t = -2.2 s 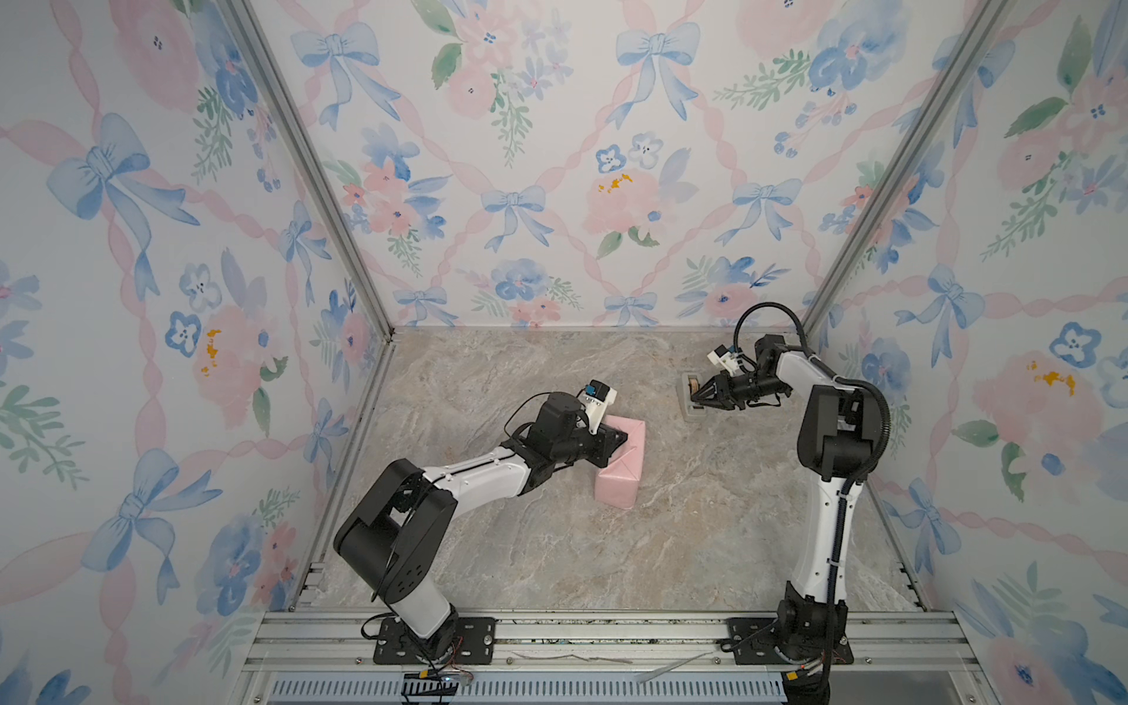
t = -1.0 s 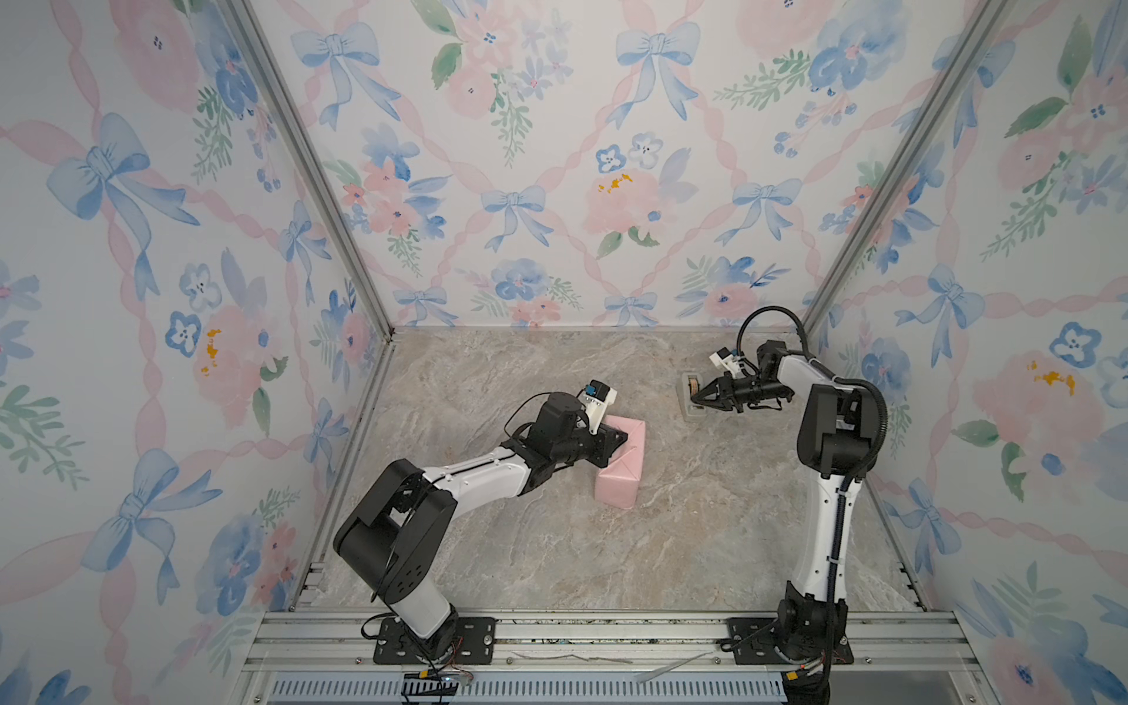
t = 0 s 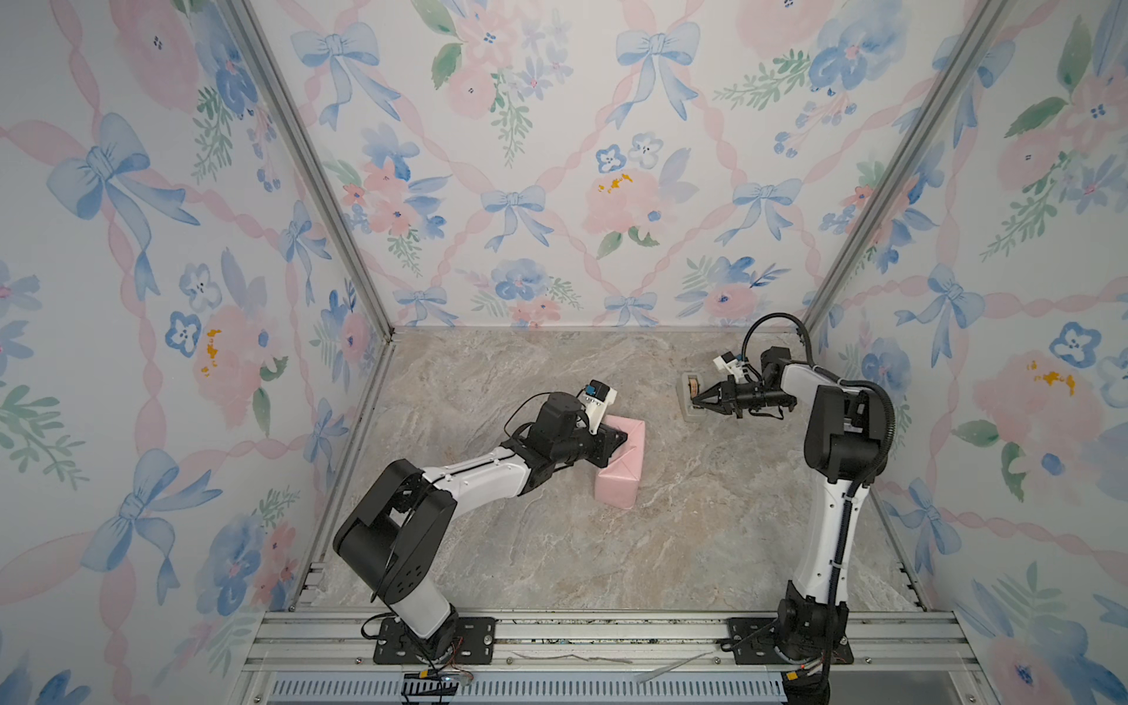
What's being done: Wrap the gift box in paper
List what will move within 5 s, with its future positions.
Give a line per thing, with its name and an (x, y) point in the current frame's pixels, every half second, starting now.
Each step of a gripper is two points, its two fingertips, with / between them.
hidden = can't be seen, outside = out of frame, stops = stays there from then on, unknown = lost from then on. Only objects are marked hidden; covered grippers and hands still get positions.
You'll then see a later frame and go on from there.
robot's right gripper: (693, 401)/(693, 401) (696, 399)/(696, 399) (698, 395)/(698, 395) (701, 408)/(702, 409) (697, 420)/(698, 420) (696, 422)/(696, 423) (696, 425)/(696, 426) (697, 424)/(698, 424) (701, 429)/(702, 430) (661, 412)/(661, 412) (644, 430)/(645, 430)

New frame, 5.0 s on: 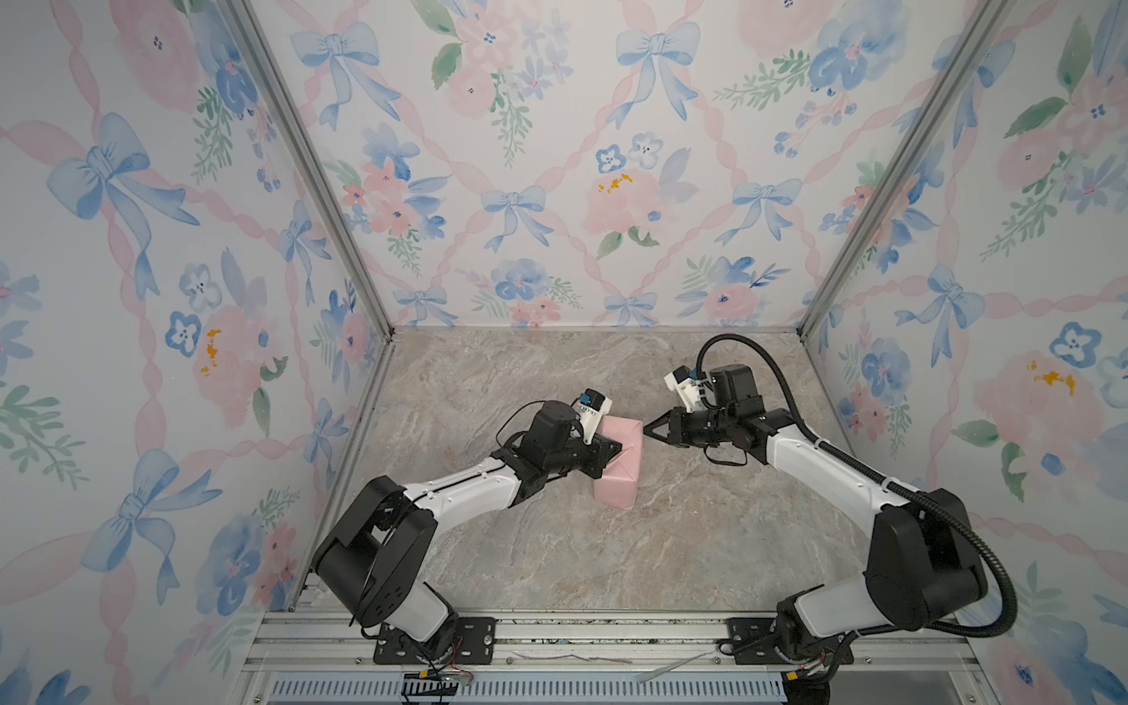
robot's left gripper: (620, 447)/(621, 448) (619, 449)/(621, 449) (620, 449)/(621, 450) (621, 450)/(622, 451) (621, 450)/(622, 451) (622, 450)/(623, 451) (623, 450)/(624, 450) (623, 450)/(624, 450) (623, 449)/(624, 450) (620, 435)/(621, 435) (625, 425)/(626, 425)
robot's right gripper: (644, 431)/(644, 431) (634, 436)/(635, 436) (630, 447)/(631, 447) stops

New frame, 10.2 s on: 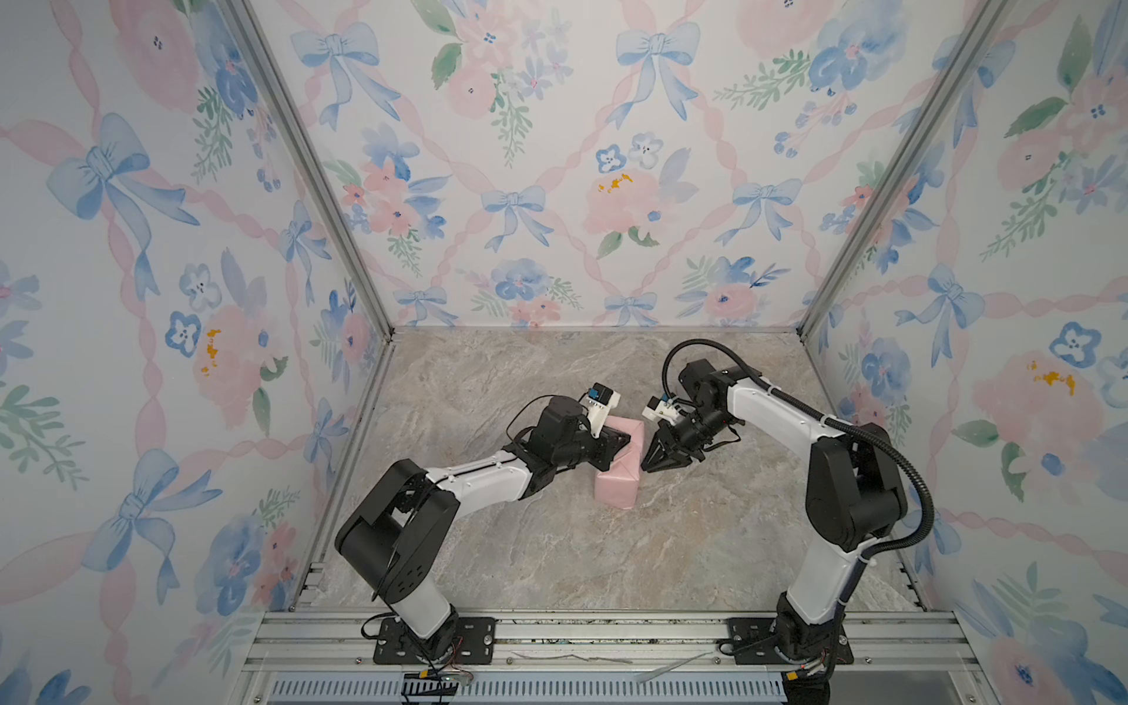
robot's right gripper: (644, 467)/(649, 469) (643, 449)/(657, 453) (635, 450)/(649, 454) (636, 452)/(645, 454) (636, 450)/(649, 453) (637, 451)/(642, 453) (641, 446)/(654, 448) (637, 447)/(652, 450) (639, 448)/(654, 450) (634, 445)/(644, 446) (640, 440)/(655, 441)

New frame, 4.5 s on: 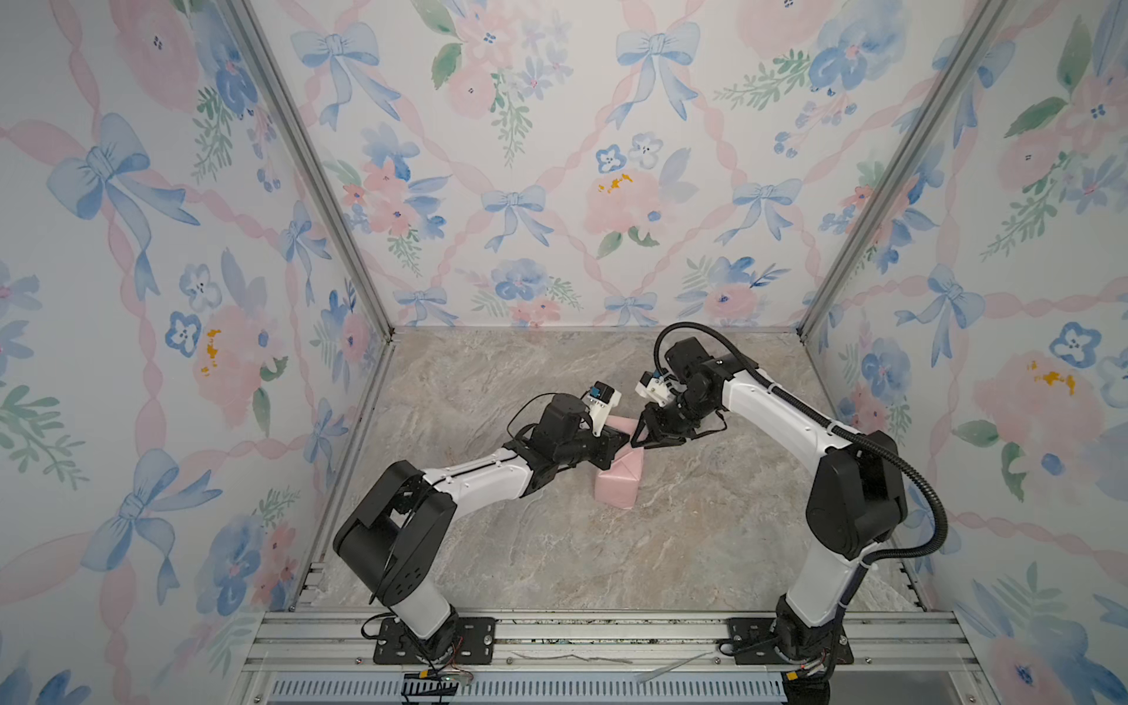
pink wrapped gift box: (619, 462) (619, 462) (619, 462) (615, 461) (589, 458) (557, 456) (577, 466) (610, 480) (627, 488) stops
robot's left gripper: (627, 438)/(628, 439) (623, 438)/(624, 438) (618, 431)/(620, 432) (614, 440)/(615, 441) (560, 429)/(563, 429) (515, 415)/(545, 414) (539, 441)/(566, 440) (592, 467)/(619, 469) (591, 491)/(618, 493) (555, 444)/(595, 450) (451, 430)/(498, 427)
robot's right gripper: (633, 444)/(644, 446) (638, 442)/(653, 443) (664, 447)/(679, 449) (662, 448)/(677, 451) (660, 447)/(675, 450) (651, 450)/(667, 453) (650, 450)/(666, 453) (658, 446)/(674, 449) (667, 472)/(684, 477) (691, 444)/(727, 453) (750, 429)/(794, 441)

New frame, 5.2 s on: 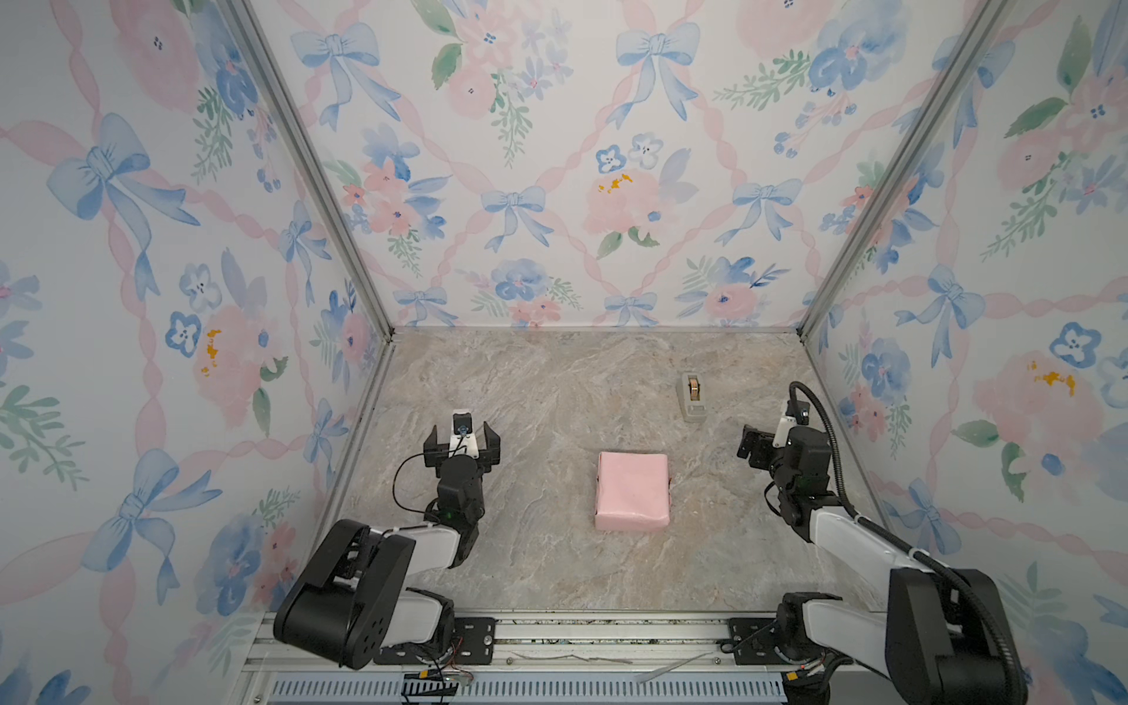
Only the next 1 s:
robot's right gripper: (747, 427)/(790, 436) (725, 427)/(765, 429) (725, 425)/(765, 426)

